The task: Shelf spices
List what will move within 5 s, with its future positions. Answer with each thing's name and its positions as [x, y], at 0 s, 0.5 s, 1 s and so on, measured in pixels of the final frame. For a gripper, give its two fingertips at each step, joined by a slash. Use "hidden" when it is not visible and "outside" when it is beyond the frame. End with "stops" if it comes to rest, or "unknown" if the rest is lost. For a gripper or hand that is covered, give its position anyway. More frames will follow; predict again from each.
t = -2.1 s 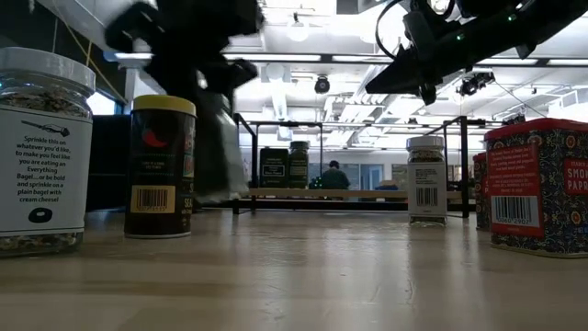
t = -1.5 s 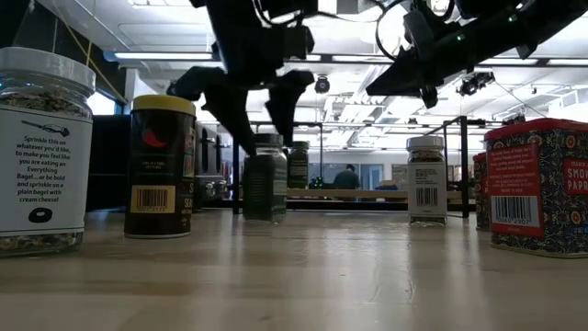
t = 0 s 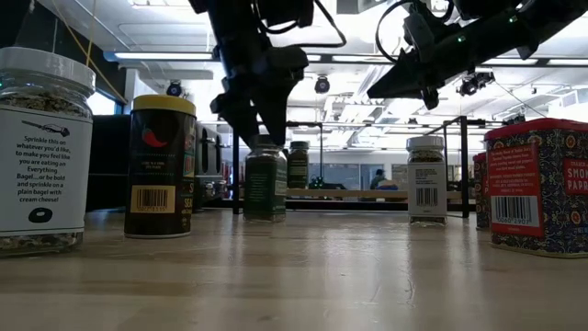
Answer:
green-labelled spice jar: [265, 178] [285, 164] [306, 150] [306, 159] [305, 161] [304, 161] stops
robot's left gripper: [260, 155]/[280, 148] [291, 123]/[298, 115] [310, 127]/[307, 129] [312, 133]/[303, 139] [306, 131]/[298, 139] [313, 132]/[310, 132] [317, 147]/[317, 147] [311, 149]/[311, 149] [312, 148]/[312, 148] [319, 122]/[319, 122] [216, 18]/[216, 18]

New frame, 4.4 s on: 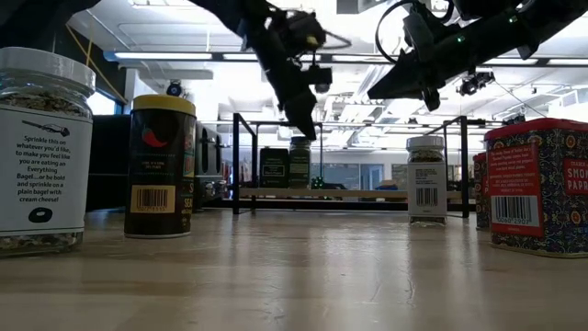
robot's left gripper: [317, 139]/[317, 139] [255, 31]/[255, 31] outside outside outside outside outside outside outside outside [158, 56]/[169, 40]

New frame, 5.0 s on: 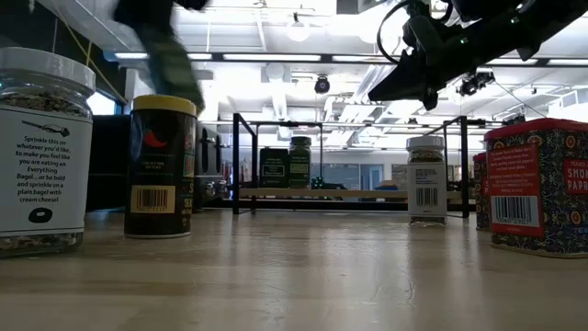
green-labelled spice jar: [172, 72] [255, 149] [287, 178] [292, 181] [292, 181] [292, 181] [293, 181] [294, 156] [296, 151] [295, 160] [294, 160]
robot's left gripper: [158, 56]/[169, 40] [263, 132]/[266, 128] [280, 152]/[280, 151] [274, 128]/[275, 126] [210, 70]/[219, 63] [185, 71]/[196, 63] [185, 69]/[196, 62] [185, 68]/[194, 60] [185, 65]/[194, 56] stops
robot's right gripper: [368, 97]/[368, 97] [369, 98]/[369, 98] [370, 101]/[370, 101] [364, 94]/[365, 95] [312, 96]/[313, 107] [279, 144]/[286, 149] [282, 154]/[287, 157] [282, 111]/[288, 115] [289, 125]/[293, 130] [285, 129]/[291, 132] [286, 126]/[291, 127]

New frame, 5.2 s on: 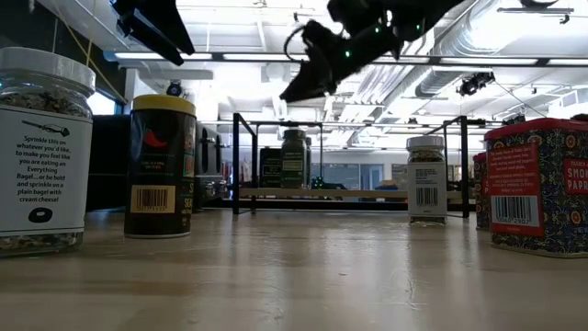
robot's left gripper: [186, 63]/[195, 54] [187, 63]/[196, 53] [187, 62]/[197, 53] [187, 63]/[196, 53] [187, 63]/[196, 53] [187, 63]/[196, 53] [169, 50]/[180, 36] [167, 63]/[180, 42] [183, 58]/[196, 44] [186, 62]/[200, 51] [186, 63]/[199, 52]
robot's right gripper: [280, 97]/[285, 100] [292, 117]/[292, 118] [291, 129]/[291, 129] [293, 131]/[293, 131] [296, 125]/[296, 125] [293, 109]/[293, 109] [291, 84]/[291, 84] [366, 87]/[360, 91] [475, 126]/[433, 129] [449, 131]/[404, 130] [448, 150]/[404, 151]

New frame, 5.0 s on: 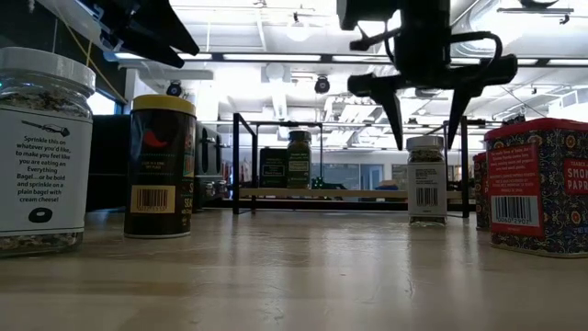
white-lidded bagel seasoning jar: [426, 181] [404, 178] [381, 175] [367, 179] [348, 188] [328, 200] [316, 207] [316, 207] [314, 200] [312, 190] [310, 181]
robot's right gripper: [448, 150]/[404, 151] [413, 143]/[388, 146] [388, 143]/[371, 149] [382, 138]/[358, 146] [420, 146]/[388, 155] [419, 86]/[377, 114] [322, 117]/[291, 133] [281, 208]/[261, 205] [263, 162]/[264, 160] [314, 101]/[323, 111] [300, 127]/[314, 137]

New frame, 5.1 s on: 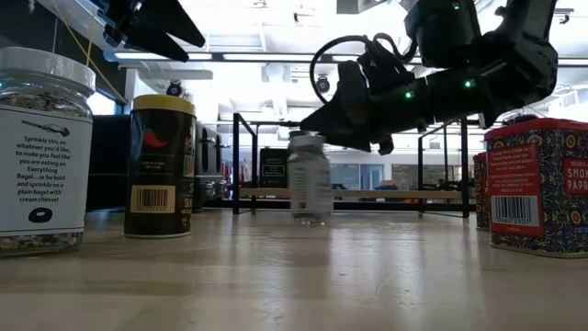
white-lidded bagel seasoning jar: [310, 179] [297, 179] [297, 179] [304, 173] [322, 157] [340, 141] [322, 161] [324, 166] stops
robot's left gripper: [191, 57]/[205, 43] [191, 58]/[204, 44] [191, 58]/[204, 44] [191, 58]/[204, 44] [191, 58]/[204, 44] [191, 59]/[204, 44] [191, 59]/[204, 45] [191, 59]/[204, 45] [191, 59]/[204, 45] [192, 59]/[205, 44] [173, 51]/[175, 25]
robot's right gripper: [300, 127]/[314, 137] [296, 101]/[302, 112] [290, 127]/[291, 133] [288, 145]/[291, 149] [305, 118]/[306, 123] [332, 118]/[333, 121] [318, 138]/[319, 140] [320, 145]/[320, 147] [319, 144]/[319, 146] [314, 125]/[313, 127] [305, 55]/[293, 66]

